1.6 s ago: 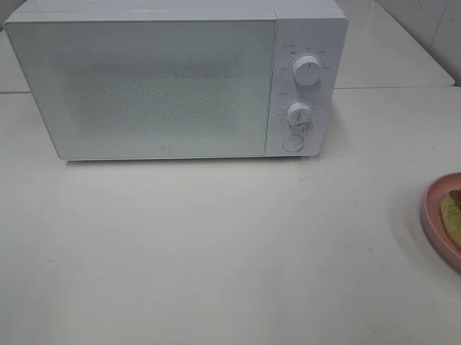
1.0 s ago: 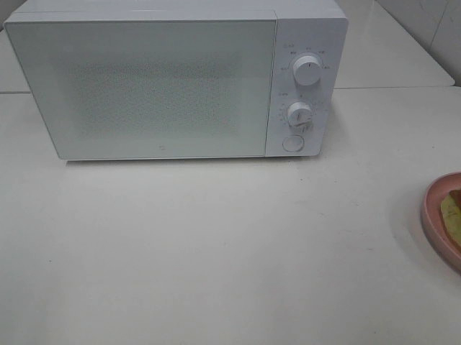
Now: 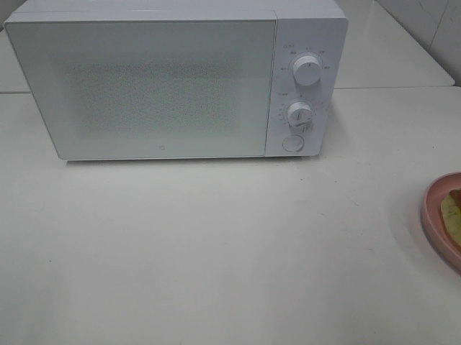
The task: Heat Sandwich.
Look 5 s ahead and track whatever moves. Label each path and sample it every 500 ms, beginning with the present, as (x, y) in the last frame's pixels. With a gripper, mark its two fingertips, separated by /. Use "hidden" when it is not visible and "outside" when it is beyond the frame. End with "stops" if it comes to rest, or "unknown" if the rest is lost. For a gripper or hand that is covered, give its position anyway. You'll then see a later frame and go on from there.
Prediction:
black robot gripper: outside outside outside outside (434, 76)/(440, 75) (373, 117)/(379, 117) (338, 136)/(344, 136) (317, 138)/(323, 138) (316, 130)/(321, 133) (324, 144)/(326, 148) (329, 156)/(330, 162)

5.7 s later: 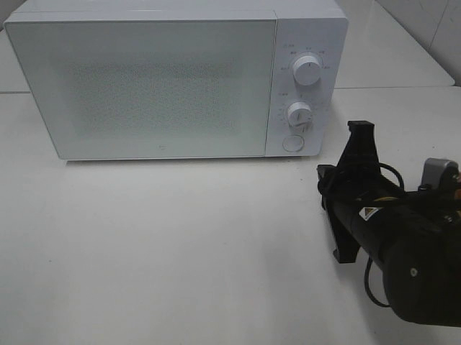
white microwave door: (147, 89) (147, 89) (147, 89) (147, 89) (147, 89) (147, 89) (147, 90) (145, 105) (109, 140) (79, 168) (77, 169)
black robot gripper: (321, 167)/(322, 173) (306, 155)/(306, 160) (292, 144)/(292, 149) (293, 143)/(293, 148) (291, 143)/(291, 148) (292, 143)/(292, 148) (293, 141)/(293, 146) (292, 140)/(292, 145) (293, 139)/(293, 144) (293, 143)/(293, 148) (290, 163)/(291, 168)

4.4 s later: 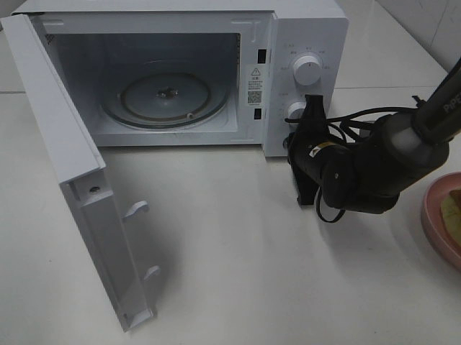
black robot gripper: (294, 139)/(294, 144) (291, 159)/(292, 164) (291, 175)/(293, 180) (294, 196)/(299, 199) (311, 228)/(328, 225) (339, 252)/(369, 242) (374, 233)/(406, 222) (410, 215)/(443, 201) (409, 228)/(442, 210) (406, 242)/(439, 222) (407, 249)/(442, 228)

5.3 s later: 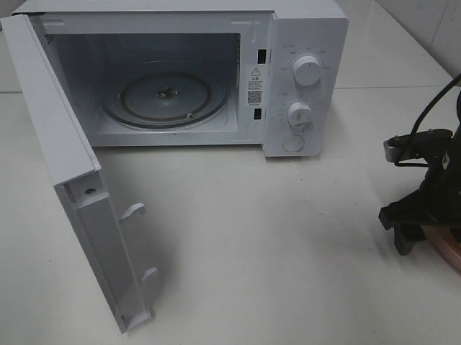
pink plate with sandwich: (460, 223) (460, 223) (460, 225) (460, 225) (460, 225) (460, 214) (460, 206) (450, 217) (424, 226) (367, 229) (319, 230)
black robot gripper: (403, 253)/(442, 231) (406, 254)/(442, 233) (431, 252)/(440, 244) (432, 253)/(441, 244) (435, 255)/(443, 247) (438, 246)/(446, 238) (442, 242)/(449, 234) (428, 265)/(434, 254) (410, 273)/(414, 258) (379, 250)/(379, 230) (350, 231)/(346, 208)

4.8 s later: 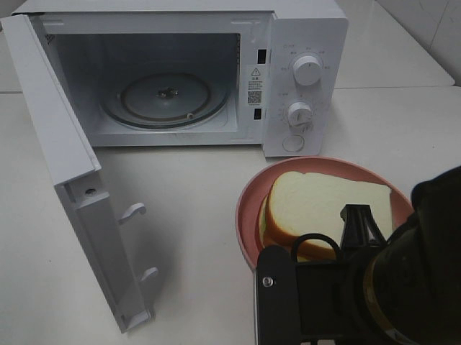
pink plate with sandwich: (328, 231) (306, 229) (285, 218) (293, 203) (300, 195) (275, 177) (239, 166) (210, 146) (188, 129) (177, 120) (172, 111)
black robot gripper: (357, 234)/(355, 210) (338, 228)/(333, 205) (320, 214)/(313, 193) (332, 194)/(326, 172) (341, 183)/(337, 161) (317, 156)/(313, 136) (275, 139)/(271, 120) (242, 118)/(237, 99) (216, 101)/(212, 83) (201, 93)/(198, 75) (192, 88)/(190, 72)

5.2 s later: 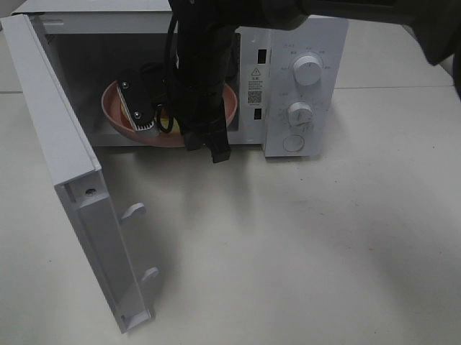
pink plate with sandwich: (169, 106) (165, 99) (171, 93) (174, 92) (176, 96) stops
black robot gripper: (189, 86)/(187, 70) (181, 82)/(180, 68) (186, 80)/(184, 65) (189, 79)/(187, 65) (190, 88)/(188, 68) (189, 95)/(187, 71) (200, 106)/(197, 83) (218, 131)/(223, 113) (236, 155)/(250, 143) (255, 180)/(277, 172) (287, 205)/(311, 198)

